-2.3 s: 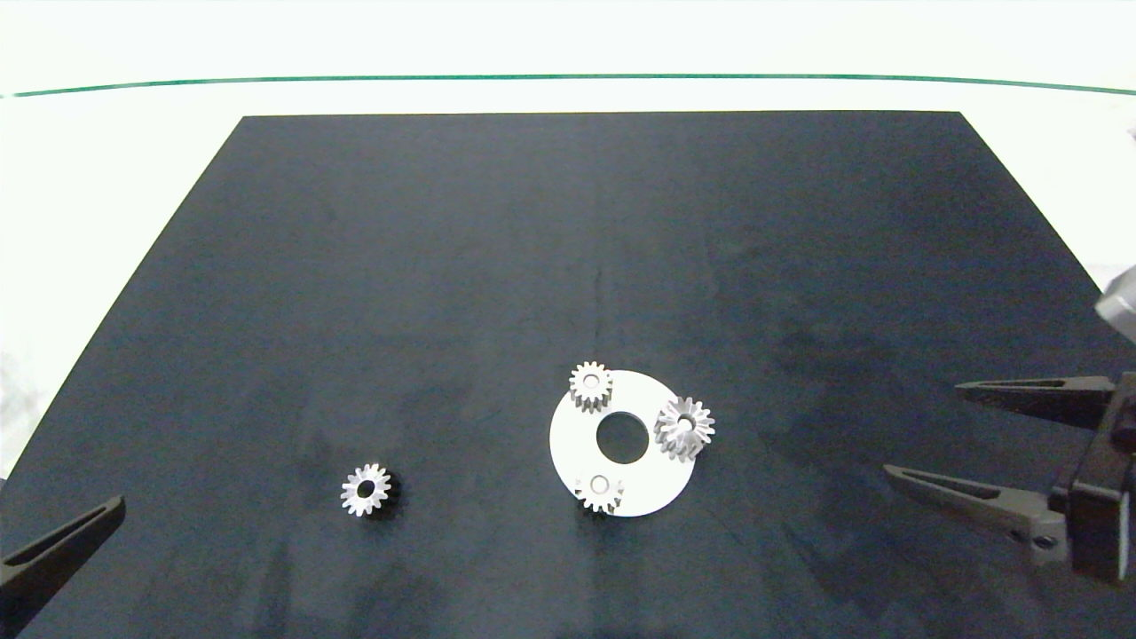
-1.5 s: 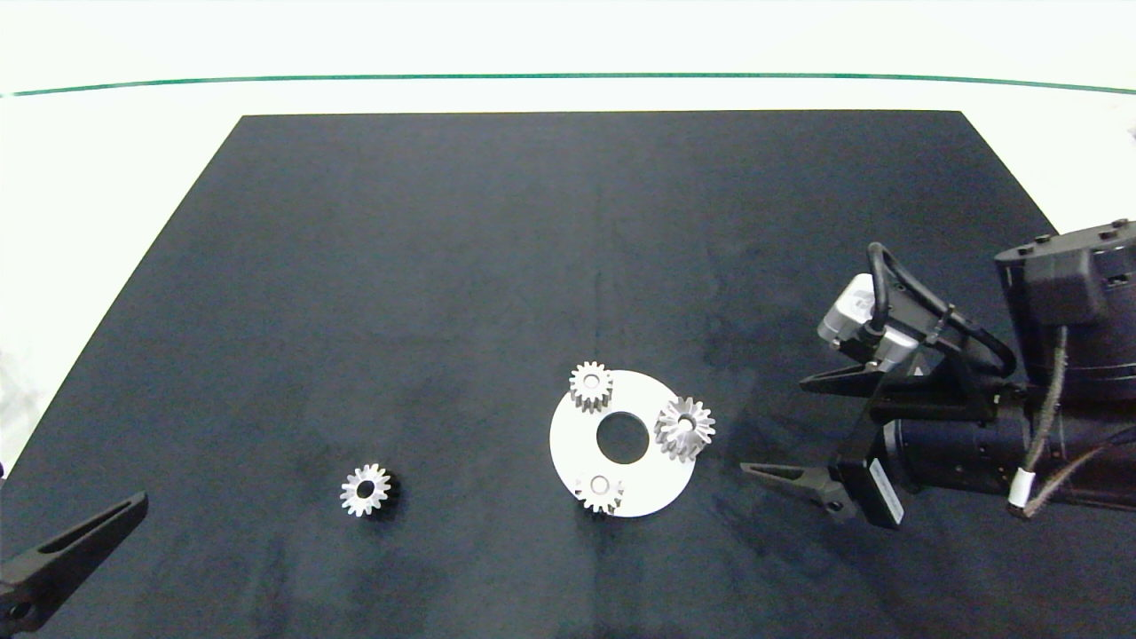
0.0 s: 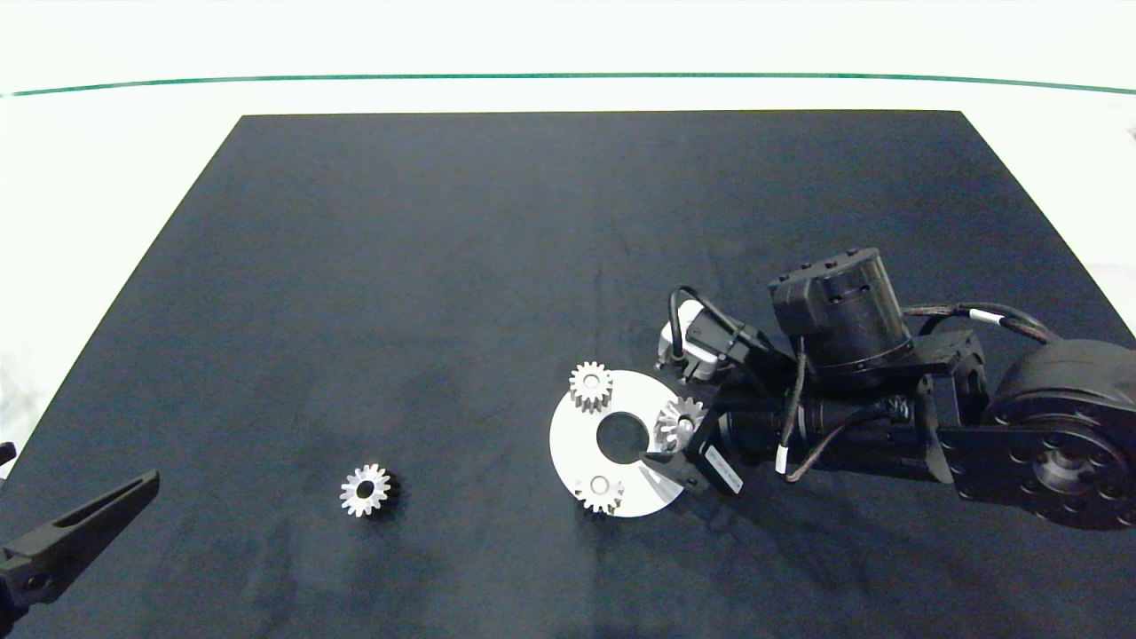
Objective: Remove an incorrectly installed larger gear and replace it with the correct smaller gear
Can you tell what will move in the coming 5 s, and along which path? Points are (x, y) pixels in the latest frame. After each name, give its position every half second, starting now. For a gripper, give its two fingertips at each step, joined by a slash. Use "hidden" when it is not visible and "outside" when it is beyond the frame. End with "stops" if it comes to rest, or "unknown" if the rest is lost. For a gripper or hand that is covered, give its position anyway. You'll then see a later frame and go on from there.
larger metal gear: (683, 428) (683, 428) (683, 428) (683, 426) (683, 424) (682, 421) (683, 409) (730, 384) (786, 372) (804, 377) (802, 385)
robot's left gripper: (5, 455)/(151, 480) (6, 458)/(152, 483) (6, 458)/(152, 484) (6, 458)/(152, 483) (6, 459)/(153, 484) (6, 459)/(152, 484) (5, 459)/(152, 484) (13, 472)/(158, 497) (14, 478)/(158, 503) stops
robot's right gripper: (651, 444)/(699, 376) (657, 440)/(695, 384) (661, 434)/(692, 390) (665, 429)/(688, 396) (669, 424)/(683, 404) (665, 425)/(679, 405) (667, 411)/(681, 390) (705, 381)/(721, 362) (783, 361)/(801, 347) (791, 376)/(808, 362) (762, 402)/(828, 349)

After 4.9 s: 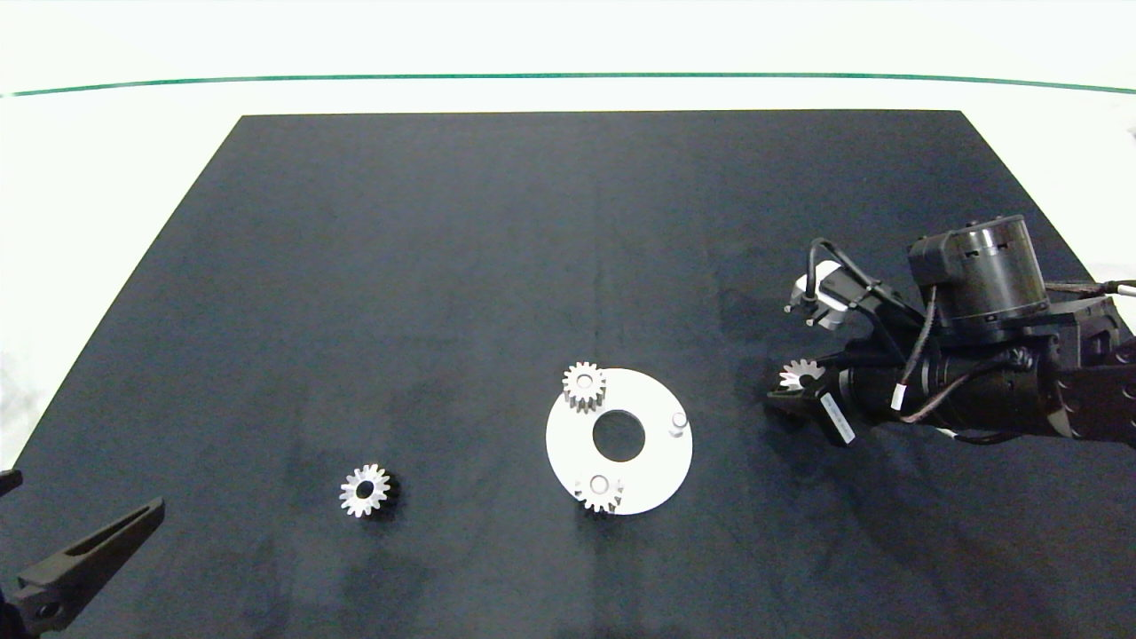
robot's left gripper: (11, 482)/(156, 507) (11, 481)/(156, 506) (50, 479)/(185, 530) (146, 486)/(254, 560) (241, 505)/(330, 582) (296, 470)/(381, 538) (313, 471)/(393, 539) (331, 464)/(410, 531) (335, 472)/(413, 538) (346, 470)/(416, 526) (352, 477)/(409, 522)
robot's right gripper: (763, 403)/(829, 349) (762, 401)/(828, 346) (789, 384)/(862, 321) (861, 358)/(949, 290) (886, 348)/(978, 278) stops

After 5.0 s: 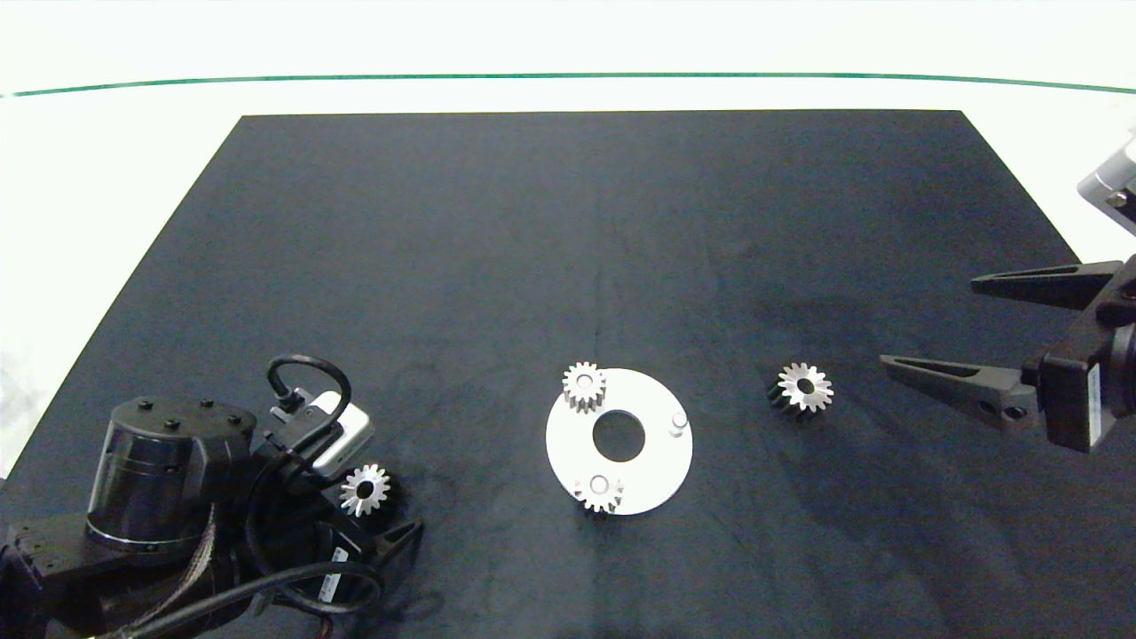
smaller metal gear: (369, 490) (369, 490) (371, 493) (375, 495) (379, 490) (397, 470) (427, 449) (471, 435) (542, 434) (613, 433) (667, 440)
robot's left gripper: (352, 477)/(409, 522) (359, 476)/(404, 513) (364, 486)/(396, 512) (371, 492)/(391, 509) (375, 495)/(390, 508) (397, 463)/(411, 478) (421, 449)/(433, 467) (456, 426)/(468, 446) (539, 432)/(552, 453) (605, 419)/(618, 440) (667, 432)/(680, 453)
robot's right gripper: (891, 352)/(984, 281) (892, 351)/(984, 280) (891, 352)/(984, 280) (892, 352)/(984, 280) (894, 354)/(986, 282) (897, 355)/(989, 280) (921, 355)/(1011, 275) (976, 348)/(1069, 266) (1094, 336)/outside outside outside

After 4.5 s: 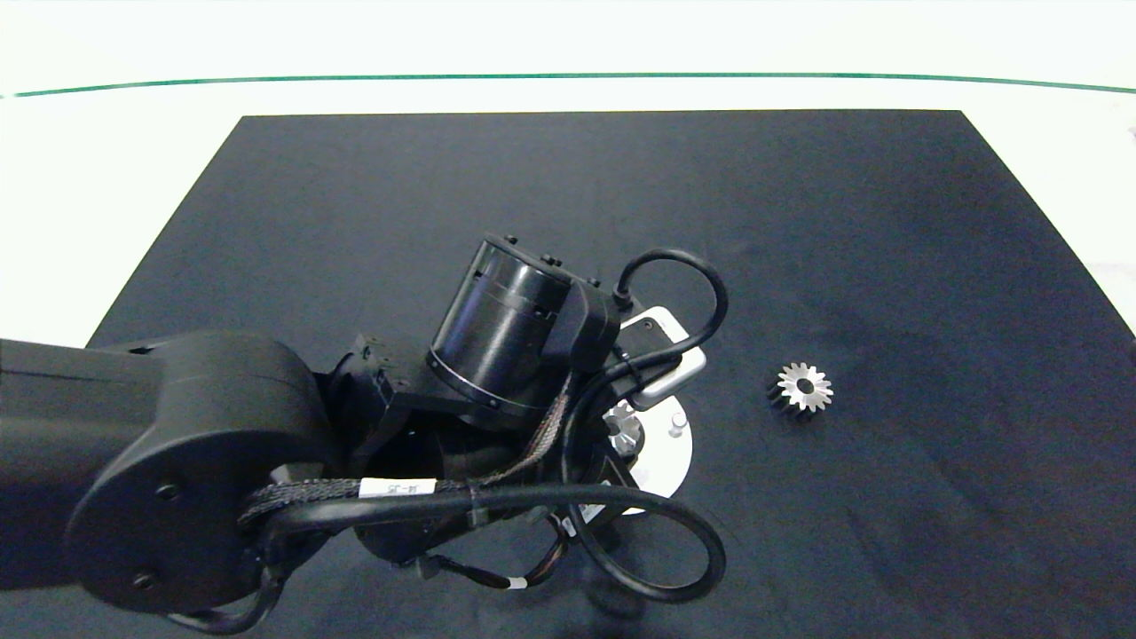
smaller metal gear: (618, 433) (671, 440) hidden hidden hidden hidden hidden hidden hidden hidden hidden
robot's left gripper: (608, 419)/(621, 440) (670, 431)/(684, 452) (690, 423)/(704, 444) (702, 419)/(716, 438) (695, 415)/(708, 434) (675, 402)/(687, 420) (671, 413)/(683, 431) (676, 411)/(688, 429) (680, 410)/(692, 428) (688, 418)/(699, 437) (688, 421)/(700, 439)

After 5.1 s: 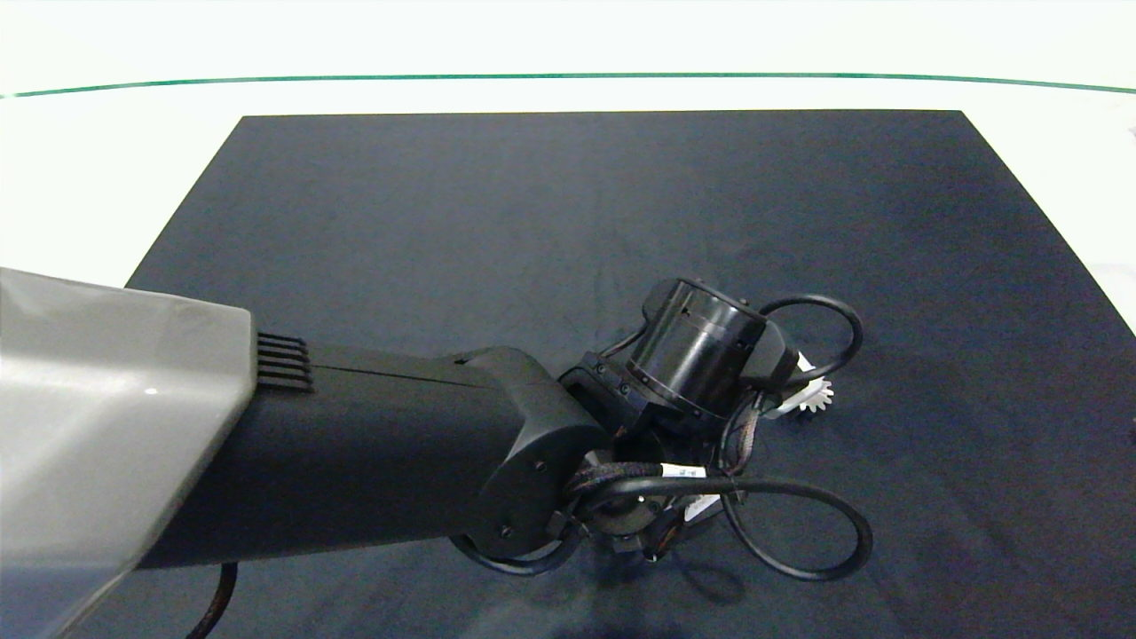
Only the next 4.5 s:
robot's left gripper: (690, 418)/(702, 437) (691, 416)/(703, 434) (665, 380)/(725, 475) (664, 380)/(724, 474) (650, 376)/(713, 474) (647, 343)/(721, 441) (664, 324)/(741, 416) (652, 329)/(723, 418) (641, 323)/(708, 410) (632, 318)/(698, 404)

